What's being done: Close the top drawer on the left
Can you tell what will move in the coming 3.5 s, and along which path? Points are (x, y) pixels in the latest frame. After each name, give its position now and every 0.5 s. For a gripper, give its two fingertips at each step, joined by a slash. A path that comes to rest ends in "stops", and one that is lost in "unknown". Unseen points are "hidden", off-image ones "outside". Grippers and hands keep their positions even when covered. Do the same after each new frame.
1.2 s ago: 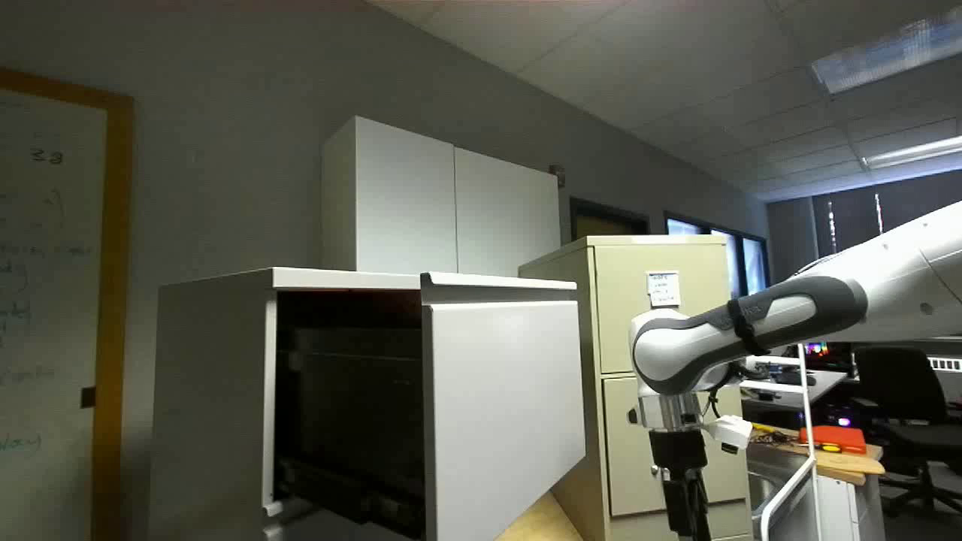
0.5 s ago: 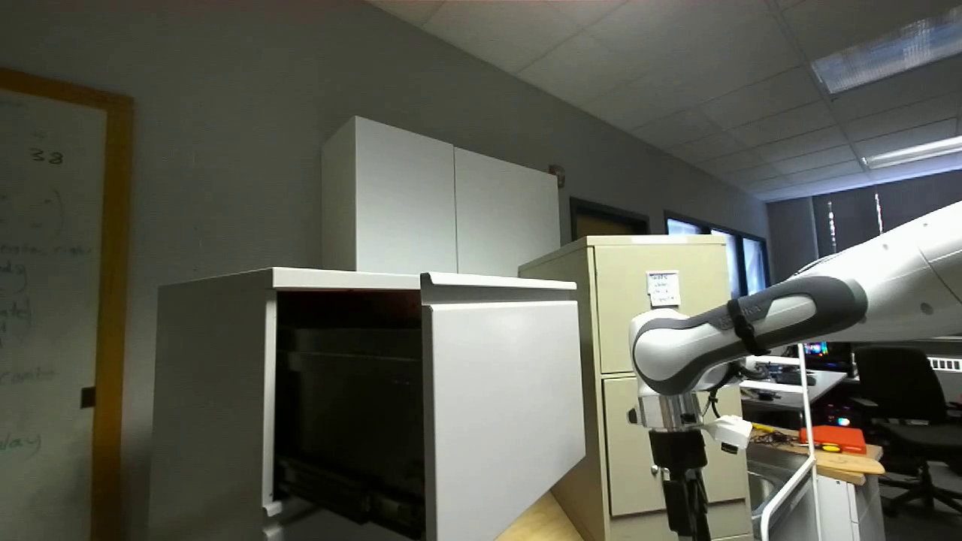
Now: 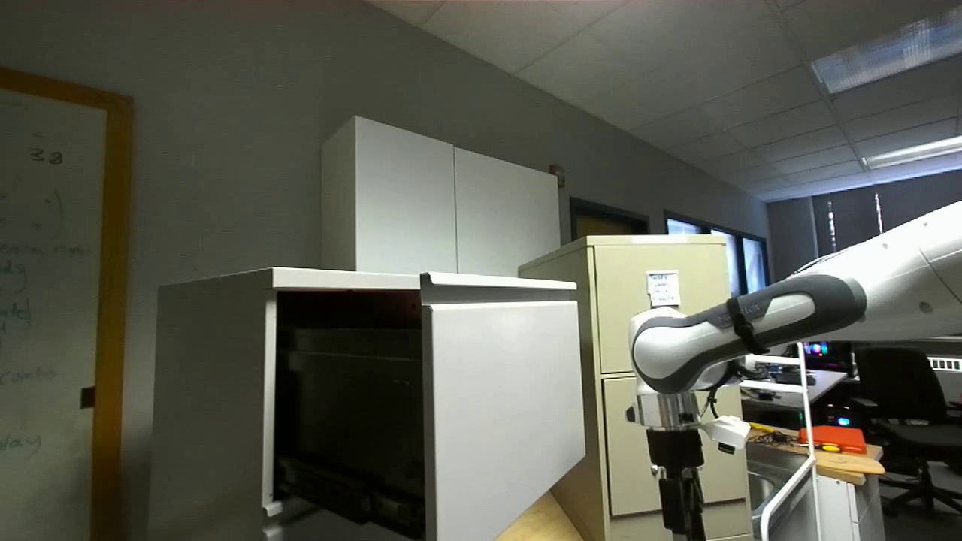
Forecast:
white cabinet drawer: (428, 403) (428, 403) (428, 403) (428, 403) (423, 402) (401, 397) (376, 391) (351, 385)
gripper: outside (659, 510)/(648, 530) (624, 455)/(620, 462) (582, 382)/(581, 382) (547, 359)/(546, 359) (503, 365)/(502, 365) (451, 369)/(450, 369) (413, 364)/(412, 364)

